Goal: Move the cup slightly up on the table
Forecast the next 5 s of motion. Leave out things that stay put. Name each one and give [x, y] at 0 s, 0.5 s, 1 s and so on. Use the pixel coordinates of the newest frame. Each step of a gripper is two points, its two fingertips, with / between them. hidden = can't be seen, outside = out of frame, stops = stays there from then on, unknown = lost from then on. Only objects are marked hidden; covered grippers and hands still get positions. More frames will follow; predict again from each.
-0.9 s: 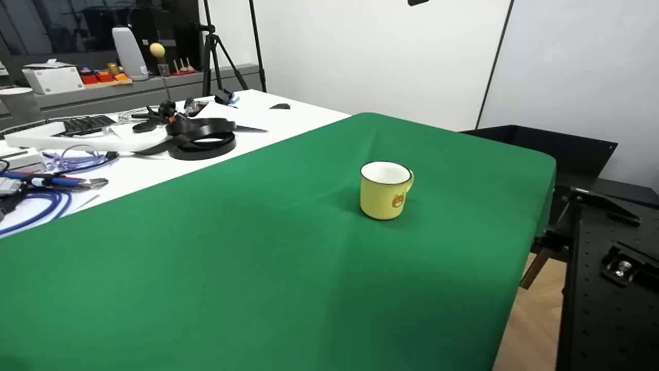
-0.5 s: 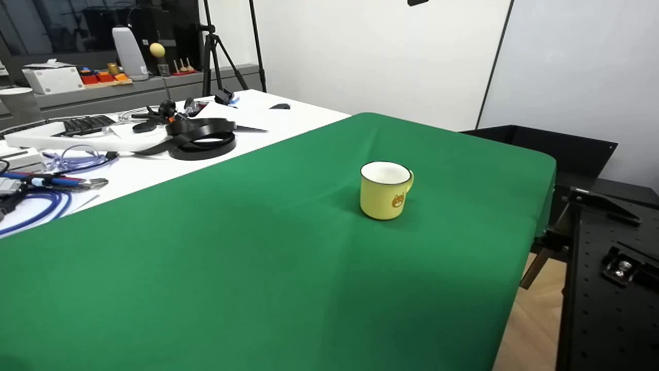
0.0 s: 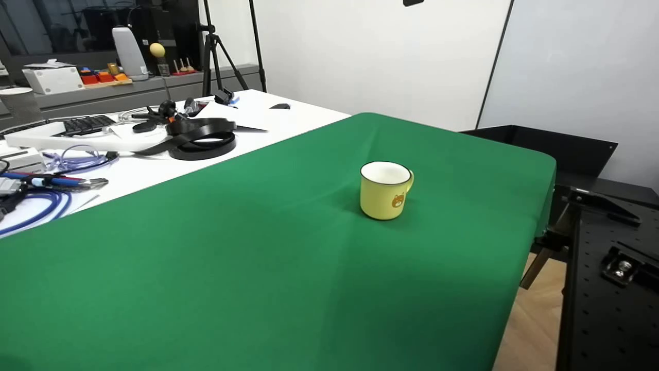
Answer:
yellow mug with bear print: [386, 191] [386, 191] [386, 191] [386, 191] [386, 191] [386, 191] [386, 191] [386, 191] [384, 189] [380, 185] [360, 183]
black two-finger gripper: [384, 0]/[406, 4] [333, 34]/[366, 33] [330, 106]/[362, 95] [334, 147]/[365, 133] [336, 159]/[366, 143] [337, 165]/[367, 147] [340, 172]/[369, 153] [355, 184]/[378, 168] [364, 188]/[378, 177] [364, 182]/[371, 176] [347, 172]/[353, 167]

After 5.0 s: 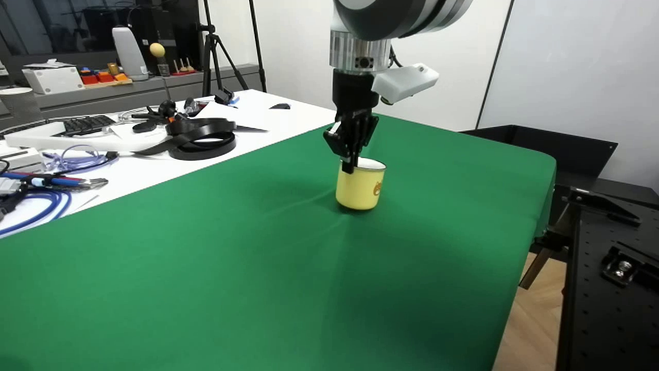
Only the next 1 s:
yellow mug with bear print: [360, 183] [329, 188] [325, 193]
black two-finger gripper: [347, 172]/[353, 167] [315, 178]/[321, 173] [304, 192]/[322, 178]

